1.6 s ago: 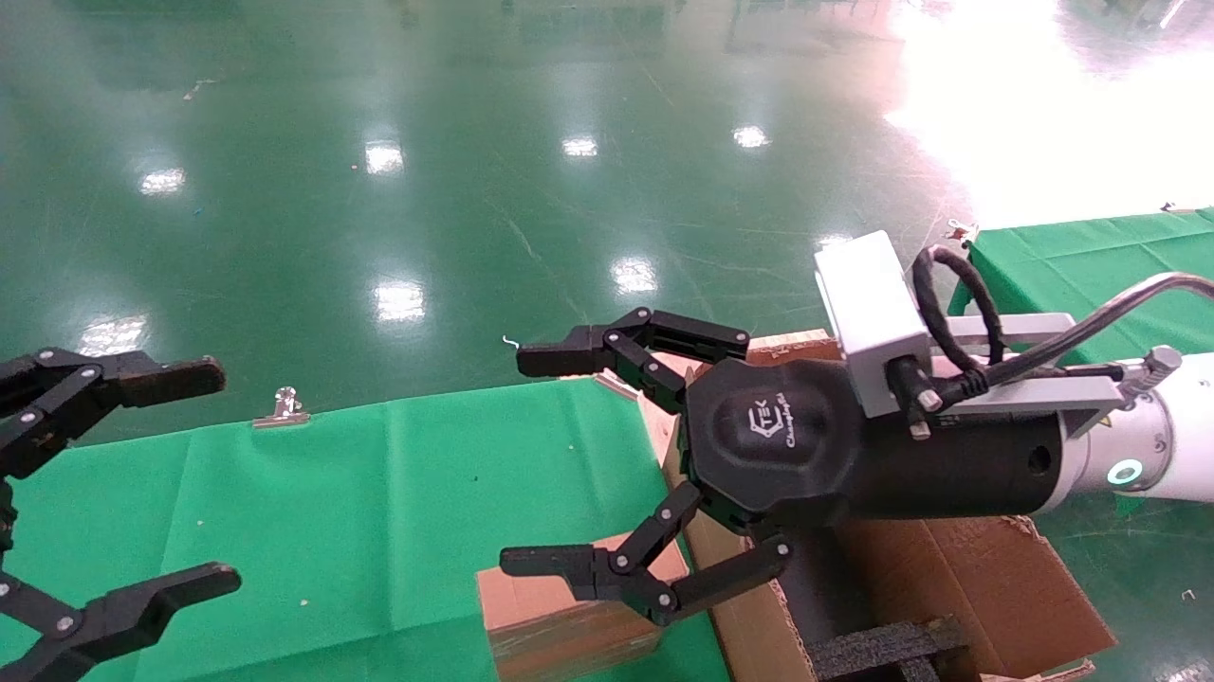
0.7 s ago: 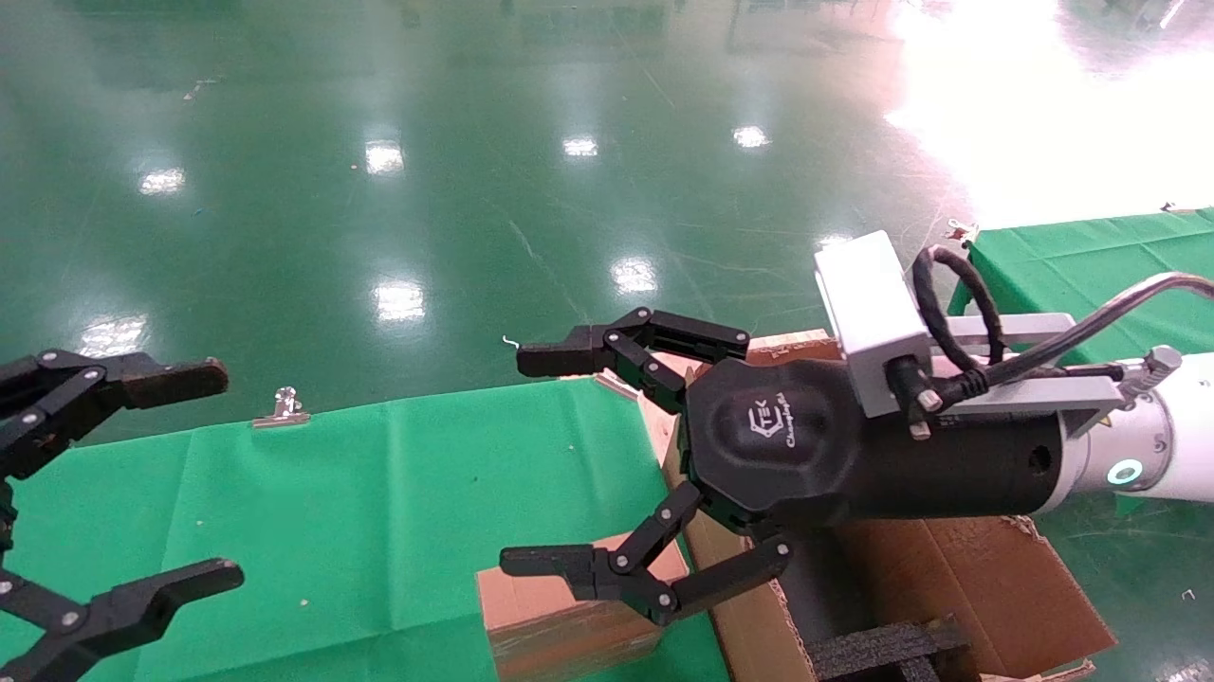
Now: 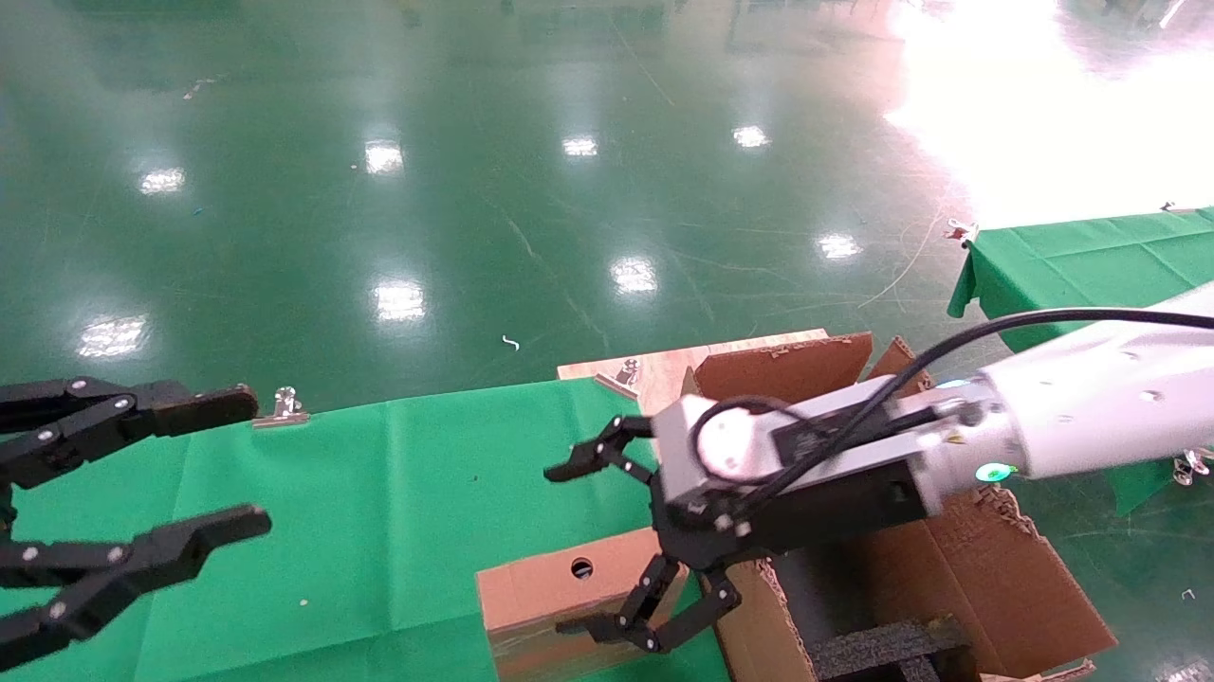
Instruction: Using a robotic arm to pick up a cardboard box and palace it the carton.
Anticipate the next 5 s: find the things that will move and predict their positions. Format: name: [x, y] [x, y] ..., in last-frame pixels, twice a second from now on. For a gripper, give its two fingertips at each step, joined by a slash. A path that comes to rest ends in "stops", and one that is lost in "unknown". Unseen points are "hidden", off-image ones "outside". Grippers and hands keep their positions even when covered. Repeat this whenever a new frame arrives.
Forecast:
small brown cardboard box: [577, 606] [577, 606] [577, 606] [577, 606] [577, 606] [575, 601] [580, 452] [598, 313] [699, 310] [848, 325] [903, 360]
robot's left gripper: [66, 622]/[54, 480] [86, 569]/[80, 513] [88, 546]/[86, 533] [87, 548]/[85, 530] [83, 580]/[75, 504] [57, 635]/[45, 473] [37, 664]/[25, 461] stops
robot's right gripper: [539, 634]/[527, 511] [559, 667]/[528, 562] [580, 637]/[540, 550] [582, 631]/[541, 549] [575, 628]/[541, 559] [562, 610]/[543, 571] [559, 459]/[548, 431] [568, 327]/[557, 298] [681, 303]/[673, 276] [836, 323]/[832, 299] [890, 358]/[887, 335]

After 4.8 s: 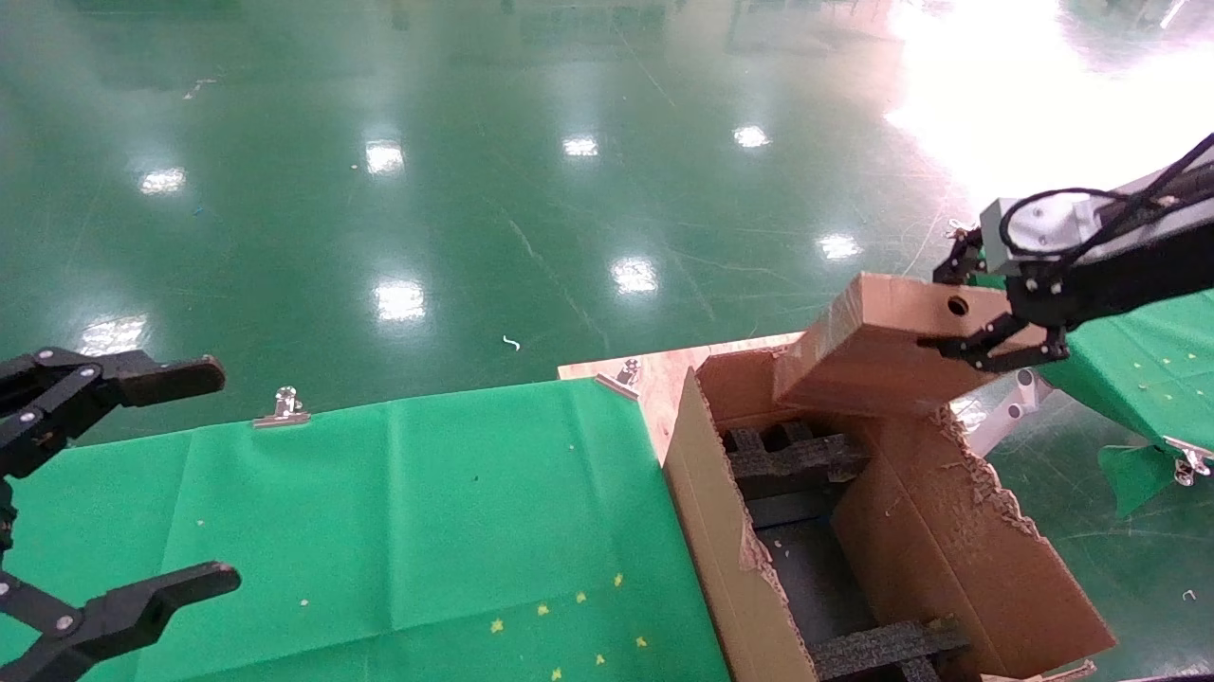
small brown cardboard box: [899, 347] [909, 380] [918, 414] [928, 457] [932, 483] [943, 475] [943, 475] [943, 475] [937, 502] [923, 522] [911, 530]
robot's right gripper: [882, 345]/[879, 321] [890, 366]/[887, 344] [883, 386]/[886, 366] [900, 420]/[911, 408] [906, 439]/[920, 431] [907, 428]/[922, 422] [908, 419]/[924, 412] [917, 442]/[934, 436] [916, 473]/[933, 468] [898, 493]/[914, 487] [884, 505]/[899, 499]

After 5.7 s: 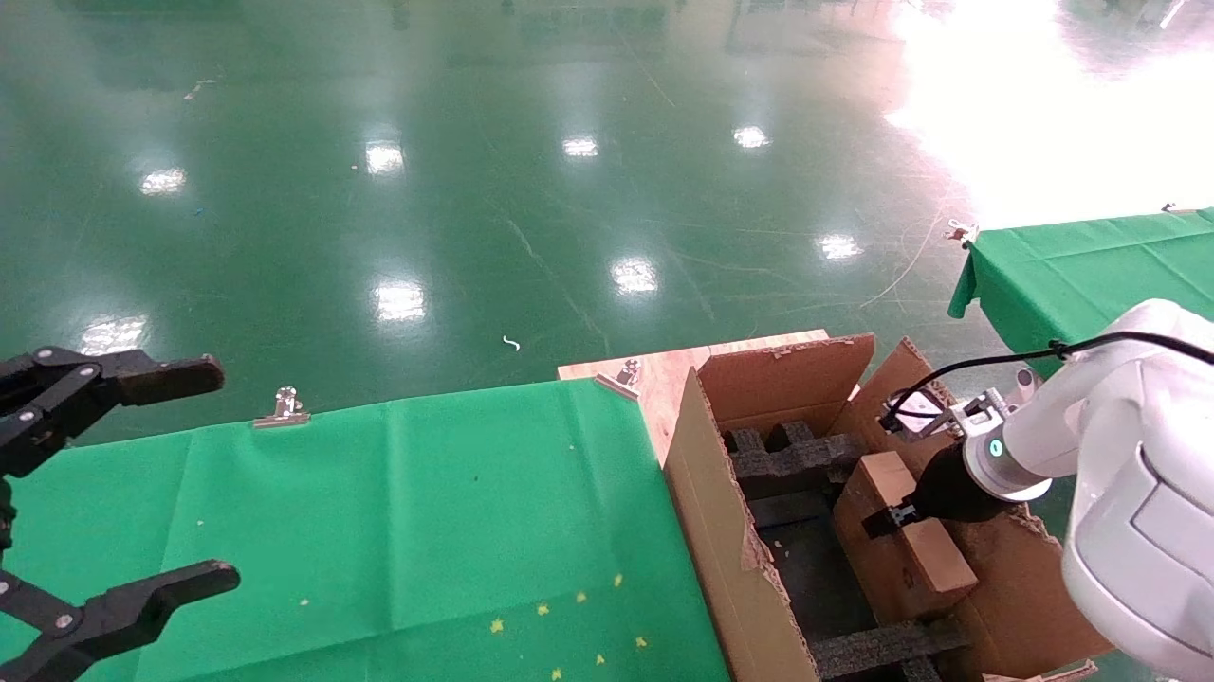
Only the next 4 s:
small brown cardboard box: [903, 540] [901, 542] [899, 544] [880, 551] [869, 555] stops
robot's right gripper: [869, 524]/[882, 518] [867, 529]/[880, 523] [865, 527]/[885, 518] [843, 482]/[882, 466] [740, 381]/[787, 362] [687, 356]/[732, 335] [612, 385]/[650, 356] [545, 401]/[575, 357] [514, 422]/[537, 349]

